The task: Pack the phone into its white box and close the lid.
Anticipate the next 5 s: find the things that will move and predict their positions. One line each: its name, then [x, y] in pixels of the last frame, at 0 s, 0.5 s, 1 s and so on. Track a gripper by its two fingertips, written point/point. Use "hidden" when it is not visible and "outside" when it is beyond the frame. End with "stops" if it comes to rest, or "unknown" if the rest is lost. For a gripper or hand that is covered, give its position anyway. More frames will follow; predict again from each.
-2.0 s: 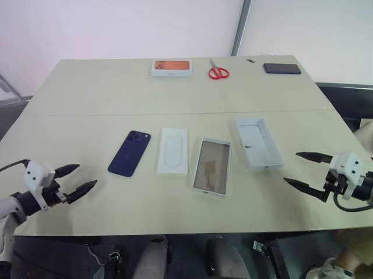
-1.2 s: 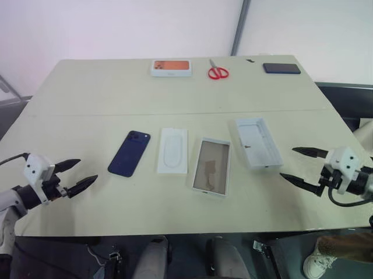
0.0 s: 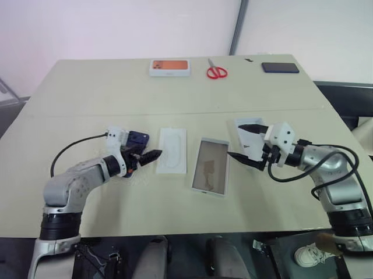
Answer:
white insert tray: [173, 151] [173, 151] [175, 151] [178, 151] [173, 145] [173, 143] [180, 137] [191, 140] [201, 144] [200, 147] [197, 150]
white box base with brown interior: [212, 167] [212, 167] [212, 167] [212, 167] [212, 167] [209, 164] [207, 157] [205, 154] [203, 151] [202, 151] [199, 151]
left gripper: [143, 146]/[163, 151] [157, 152]/[173, 154] [165, 155]/[172, 155] [166, 157]/[171, 156] [161, 150]/[165, 150] [161, 147]/[165, 147] [167, 142]/[171, 142] [178, 144]/[181, 144] [188, 147]/[192, 148] [189, 145]/[193, 146] [187, 138]/[192, 138]
right gripper: [238, 127]/[227, 152] [236, 127]/[225, 153] [236, 125]/[224, 151] [234, 131]/[223, 156] [216, 161]/[212, 189] [207, 183]/[204, 192] [211, 174]/[209, 182] [220, 160]/[216, 176] [226, 148]/[221, 169] [223, 139]/[217, 160] [218, 128]/[210, 149]

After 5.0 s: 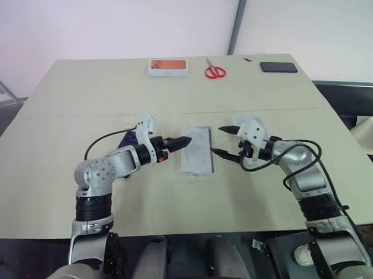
dark blue phone: [129, 153] [129, 153] [129, 154] [126, 154] [126, 154] [126, 154] [126, 154] [128, 155] [131, 156] [138, 160] [138, 159]
left gripper: [187, 138]/[192, 138] [143, 131]/[157, 143] [138, 140]/[152, 155] [139, 141]/[153, 156] [138, 140]/[151, 154] [123, 139]/[136, 149] [109, 141]/[120, 148] [117, 147]/[125, 153] [123, 151]/[131, 154] [129, 156]/[135, 158] [130, 156]/[136, 158]
right gripper: [218, 128]/[210, 149] [195, 144]/[194, 146] [198, 152]/[197, 154] [195, 150]/[194, 152] [197, 148]/[196, 149] [186, 143]/[185, 145] [159, 144]/[158, 146] [146, 152]/[145, 154] [146, 154]/[146, 156] [150, 156]/[150, 158] [151, 156]/[150, 158]

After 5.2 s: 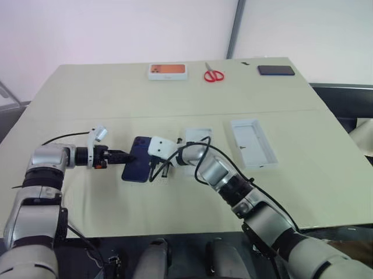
dark blue phone: [139, 159] [136, 160] [140, 159] [140, 158] [138, 158] [139, 158] [138, 154] [134, 146] [140, 145] [143, 145] [146, 145]
white insert tray: [199, 152] [195, 152] [200, 153] [198, 153] [195, 152] [195, 152] [196, 152] [197, 151] [197, 151] [198, 152] [192, 155]
white box base with brown interior: [199, 153] [195, 153] [200, 153] [198, 153] [195, 153] [195, 153] [196, 153] [197, 152] [197, 152] [198, 153] [192, 156]
left gripper: [130, 156]/[137, 158] [127, 156]/[132, 158] [137, 156]/[143, 156] [142, 156]/[148, 156] [142, 158]/[148, 157] [139, 160]/[145, 159] [138, 156]/[143, 156] [135, 147]/[140, 145] [141, 146]/[146, 144] [143, 147]/[148, 145] [146, 146]/[151, 145]
right gripper: [151, 156]/[150, 158] [150, 157]/[150, 159] [154, 156]/[153, 158] [154, 156]/[153, 158] [153, 157]/[152, 159] [153, 156]/[152, 158] [154, 152]/[152, 156] [165, 142]/[159, 157] [194, 164]/[192, 186] [194, 167]/[193, 180] [186, 170]/[185, 185]

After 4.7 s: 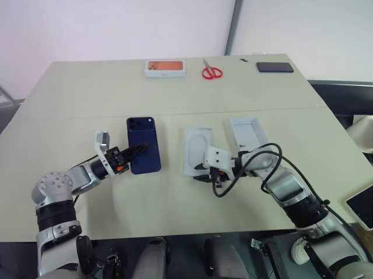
dark blue phone: [143, 145] [147, 144] [154, 145] [173, 153] [179, 156] [180, 157] [182, 159] [183, 159] [183, 160] [184, 160] [187, 160]
white insert tray: [198, 152] [187, 157] [182, 160] [183, 160] [184, 160] [184, 160] [184, 160] [184, 160] [184, 160] [184, 160] [188, 160]
white box base with brown interior: [198, 153] [187, 158] [182, 161] [183, 161] [184, 160] [184, 161] [185, 161] [185, 161] [185, 161] [185, 161] [188, 161]
left gripper: [144, 147]/[149, 145] [148, 146]/[152, 144] [154, 146]/[159, 145] [173, 155]/[178, 153] [180, 155]/[185, 153] [183, 154]/[188, 152] [178, 159]/[183, 156] [163, 149]/[169, 149] [148, 139]/[155, 142] [156, 149]/[159, 151] [169, 154]/[171, 156]
right gripper: [194, 168]/[193, 177] [181, 171]/[180, 190] [181, 167]/[179, 194] [211, 151]/[206, 176] [215, 148]/[209, 173] [212, 147]/[206, 172] [206, 146]/[200, 171] [205, 144]/[199, 168] [205, 142]/[198, 166] [204, 152]/[201, 158] [204, 155]/[204, 156]

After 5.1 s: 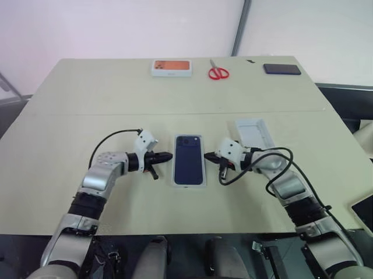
dark blue phone: [188, 160] [213, 159] [223, 161] stops
white insert tray: [189, 160] [213, 159] [223, 161] stops
white box base with brown interior: [189, 161] [214, 159] [223, 162] stops
white box lid with blue phone picture: [259, 144] [259, 142] [261, 141] [260, 141] [259, 140] [261, 141] [266, 140] stops
left gripper: [171, 155]/[173, 156] [195, 152]/[197, 153] [203, 156]/[205, 158] [204, 155]/[206, 157] [195, 147]/[197, 148] [188, 138]/[190, 139] [177, 136]/[182, 143] [158, 135]/[169, 154] [159, 140]/[168, 162] [163, 142]/[173, 166] [166, 142]/[177, 165]
right gripper: [205, 155]/[204, 156] [228, 153]/[228, 155] [237, 153]/[236, 155] [237, 153]/[237, 155] [237, 148]/[236, 149] [237, 136]/[236, 137] [247, 132]/[241, 139] [260, 132]/[244, 151] [260, 131]/[246, 150] [259, 139]/[248, 155] [256, 150]/[249, 158]

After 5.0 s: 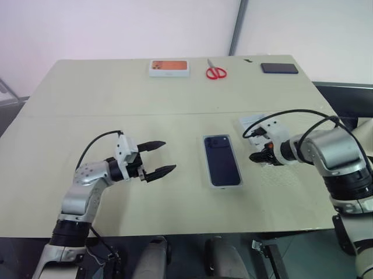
white box lid with blue phone picture: [266, 139] [261, 138] [238, 96] [212, 114] [195, 143] [196, 155] [204, 156] [213, 159] [215, 160] [216, 160] [222, 158]
left gripper: [166, 142]/[177, 165] [167, 142]/[178, 165] [163, 136]/[175, 158] [169, 141]/[177, 155] [176, 148]/[180, 154] [187, 146]/[189, 148] [197, 146]/[199, 148] [195, 147]/[197, 149] [185, 152]/[187, 154] [193, 157]/[195, 158] [200, 156]/[202, 157]
right gripper: [256, 150]/[249, 158] [255, 151]/[251, 154] [234, 113]/[230, 113] [211, 132]/[206, 130] [197, 159]/[192, 158] [193, 164]/[188, 162] [231, 143]/[221, 151] [241, 134]/[232, 145] [234, 146]/[233, 148] [232, 149]/[231, 151] [236, 147]/[235, 149]

